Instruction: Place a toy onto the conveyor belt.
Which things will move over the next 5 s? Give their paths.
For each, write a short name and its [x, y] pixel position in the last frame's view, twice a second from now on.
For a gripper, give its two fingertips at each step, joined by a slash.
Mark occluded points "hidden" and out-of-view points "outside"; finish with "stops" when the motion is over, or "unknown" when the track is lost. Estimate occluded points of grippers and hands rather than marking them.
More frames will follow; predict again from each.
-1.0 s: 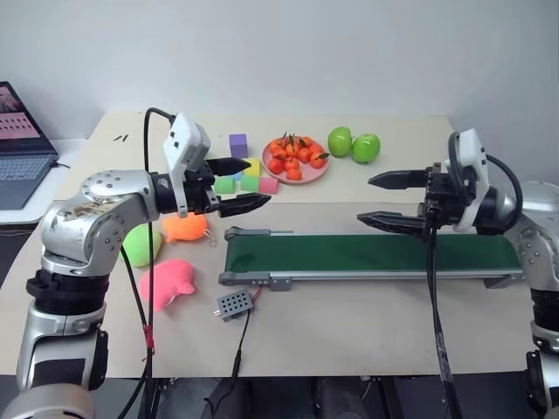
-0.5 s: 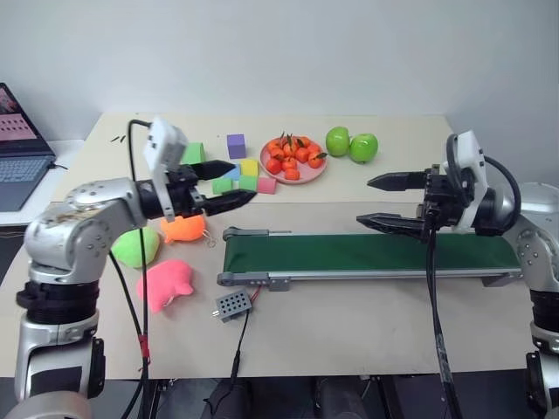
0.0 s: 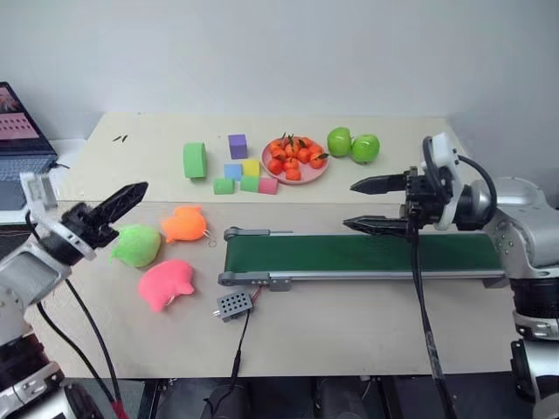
pink plush toy: [166, 283] [164, 284] [165, 283] [170, 280] [178, 276] [174, 263] [164, 214] [204, 207] [245, 207] [257, 225] [269, 243]
left gripper: [147, 182]/[142, 196] [127, 236]/[130, 252] [118, 278]/[132, 298] [134, 284]/[150, 307] [163, 266]/[178, 292] [170, 263]/[170, 275] [162, 215]/[162, 227] [202, 205]/[198, 214] [244, 204]/[235, 210] [256, 223]/[246, 228] [269, 241]/[258, 245]
right gripper: [350, 188]/[342, 223] [349, 188]/[343, 223] [351, 186]/[346, 221] [355, 184]/[350, 220] [361, 182]/[354, 218] [362, 183]/[354, 218] [361, 184]/[353, 219] [360, 186]/[352, 221] [359, 189]/[350, 224] [364, 186]/[354, 221] [369, 183]/[357, 218]

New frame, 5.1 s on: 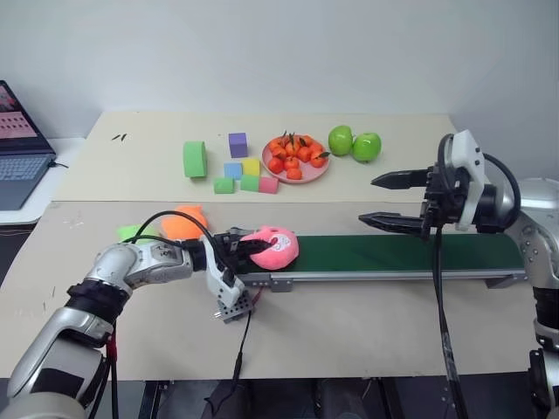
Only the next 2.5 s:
pink plush toy: [272, 247] [307, 245] [351, 244] [398, 243] [450, 243] [500, 244]
left gripper: [272, 244]/[260, 249] [264, 226]/[261, 242] [255, 206]/[262, 235] [247, 193]/[262, 227] [252, 179]/[268, 212] [255, 169]/[273, 201]
right gripper: [370, 182]/[358, 217] [373, 182]/[361, 216] [376, 180]/[364, 215] [378, 177]/[367, 213] [380, 172]/[369, 209] [383, 168]/[371, 206]

